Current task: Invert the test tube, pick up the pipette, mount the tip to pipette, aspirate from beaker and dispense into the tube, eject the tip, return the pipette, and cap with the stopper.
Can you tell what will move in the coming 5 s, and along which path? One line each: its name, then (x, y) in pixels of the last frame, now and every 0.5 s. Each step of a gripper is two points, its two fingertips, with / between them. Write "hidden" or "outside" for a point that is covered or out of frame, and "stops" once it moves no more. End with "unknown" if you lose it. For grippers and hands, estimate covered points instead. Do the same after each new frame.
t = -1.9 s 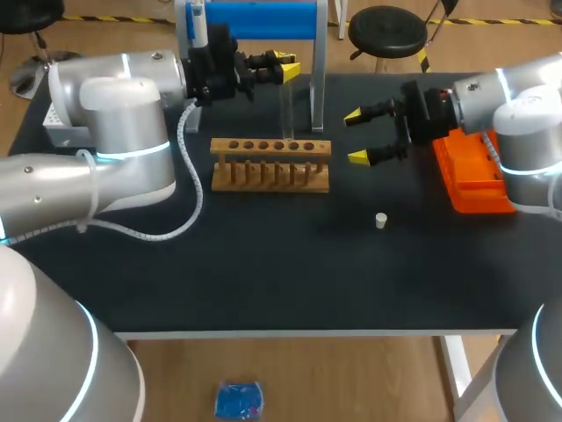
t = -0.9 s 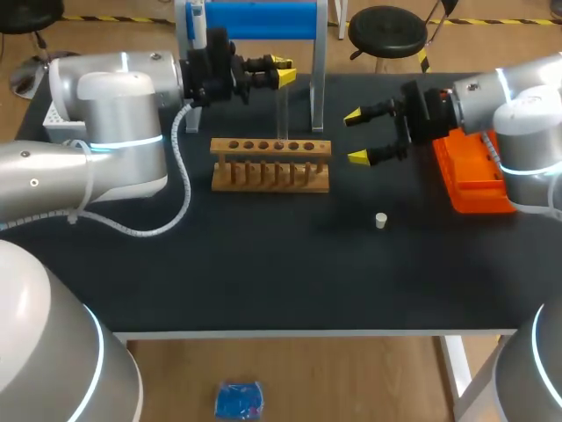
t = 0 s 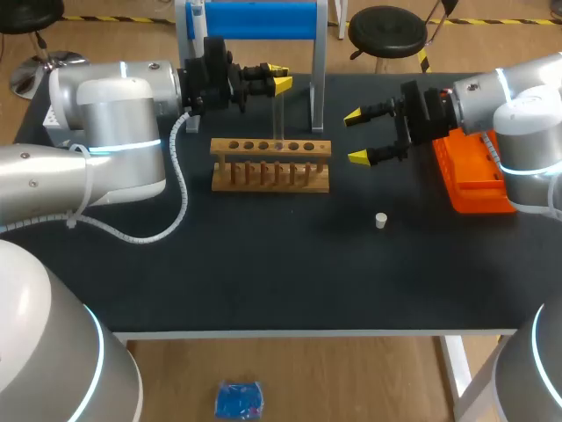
glass test tube: (278, 112) (278, 117) (278, 122) (278, 126) (278, 129) (278, 133) stops
robot's left gripper: (289, 72)/(292, 78) (288, 79)/(291, 85) (288, 85)/(291, 91) (288, 90)/(291, 96) (287, 95)/(290, 101) (285, 100)/(288, 106) (284, 102)/(288, 110) (278, 85)/(291, 112) (263, 62)/(274, 92) (218, 74)/(230, 105) (190, 75)/(202, 107)

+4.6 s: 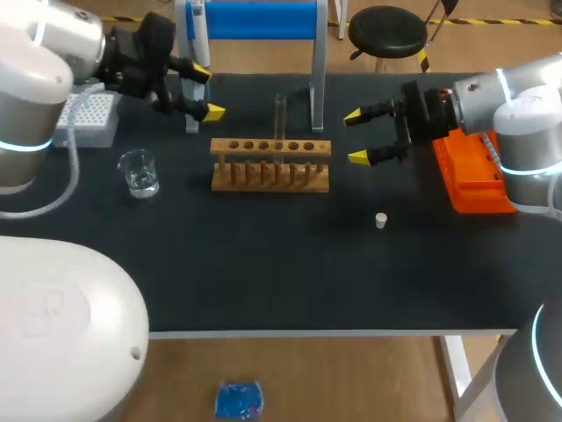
robot's left gripper: (209, 79)/(222, 110) (189, 75)/(201, 106) (155, 76)/(174, 102) (68, 98)/(98, 114) (36, 105)/(74, 113) (41, 103)/(81, 106) (47, 95)/(88, 95) (52, 91)/(93, 91) (58, 92)/(93, 91) (65, 95)/(92, 93) (71, 95)/(89, 93)

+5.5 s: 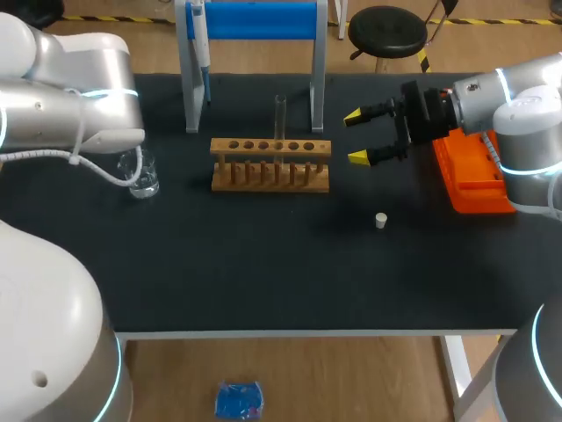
robot's left gripper: (73, 97)/(90, 95) (77, 102)/(92, 100) (79, 102)/(93, 100) (81, 102)/(95, 101) stops

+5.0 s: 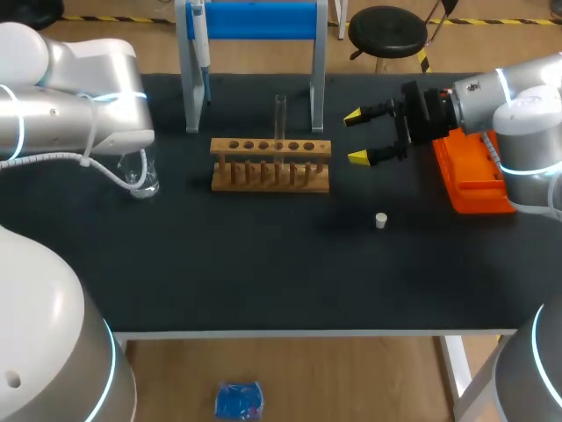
translucent blue pipette tip: hidden hidden hidden hidden hidden (148, 80) (181, 98) (218, 106) (255, 108) (266, 113) (266, 116)
robot's left gripper: (84, 101)/(87, 101) (80, 91)/(83, 91) (75, 78)/(78, 78) (79, 51)/(83, 51) (102, 53)/(105, 55) (147, 68)/(149, 70) (180, 86)/(182, 88) (217, 90)/(219, 93) (260, 88)/(262, 91) (268, 96)/(269, 99) (270, 97)/(271, 100)

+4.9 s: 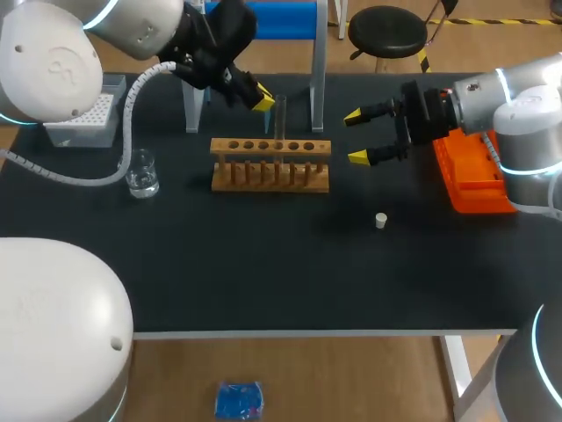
robot's right gripper: (346, 158)/(342, 126) (346, 158)/(342, 126) (346, 158)/(342, 126) (342, 157)/(337, 124) (337, 166)/(329, 130) (320, 157)/(311, 124) (285, 148)/(277, 114) (266, 141)/(257, 106) (256, 138)/(247, 103) (248, 129)/(242, 108) (246, 118)/(245, 115)

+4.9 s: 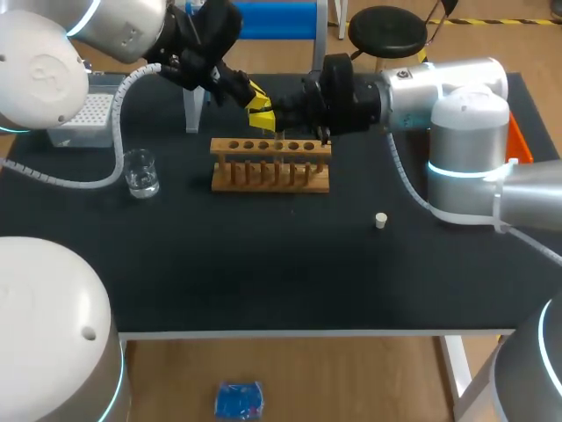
translucent blue pipette tip: (262, 115) (271, 116) (280, 118) (298, 122) (355, 135) (407, 146) (421, 151) (425, 154) (429, 158) stops
robot's left gripper: (264, 98)/(265, 101) (263, 97)/(265, 101) (257, 85)/(271, 113) (256, 82)/(272, 116) (256, 82)/(272, 116) (256, 82)/(272, 116) (256, 82)/(272, 116) (256, 82)/(272, 116) (256, 82)/(272, 116) (185, 67)/(210, 91) (138, 51)/(175, 65)
robot's right gripper: (246, 119)/(245, 115) (246, 118)/(245, 116) (249, 119)/(248, 117) (282, 127)/(282, 125) (339, 138)/(338, 135) (392, 151)/(391, 148) (415, 161)/(414, 159) stops

